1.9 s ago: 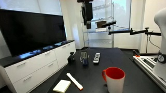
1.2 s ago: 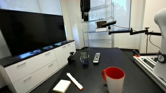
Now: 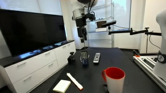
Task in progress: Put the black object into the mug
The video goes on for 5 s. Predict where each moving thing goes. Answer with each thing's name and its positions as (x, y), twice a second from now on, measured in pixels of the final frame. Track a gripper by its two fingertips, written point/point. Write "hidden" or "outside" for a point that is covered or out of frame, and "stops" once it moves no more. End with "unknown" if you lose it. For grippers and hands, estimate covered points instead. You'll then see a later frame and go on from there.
gripper: (86, 40)/(83, 43) (87, 42)/(86, 44) (85, 43)/(85, 46) (85, 46)/(86, 49) (86, 47)/(86, 50) (85, 49)/(85, 52) (85, 50)/(85, 53) (84, 50)/(84, 53) (84, 51)/(84, 54) (85, 51)/(85, 54) (85, 52)/(85, 54)

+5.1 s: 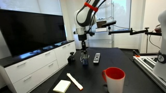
black rectangular eraser: (85, 58) (82, 55) (86, 53) (92, 51) (97, 50) (102, 52) (107, 54) (110, 58) (110, 61) (110, 62) (111, 69)
gripper: (85, 53)/(85, 54) (83, 50)/(83, 51) (82, 34)/(85, 35) (90, 30)/(95, 30) (94, 40)/(100, 40) (100, 43)/(106, 43) (103, 46)/(109, 45) (106, 50)/(112, 49) (106, 53)/(112, 52) (106, 54)/(112, 53) (103, 54)/(115, 52)

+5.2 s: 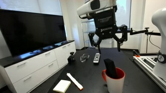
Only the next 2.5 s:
gripper: (101, 53)/(117, 51) (99, 52)/(118, 50) (85, 39)/(98, 39) (84, 37)/(90, 38) (83, 37)/(88, 38) (83, 37)/(88, 38)

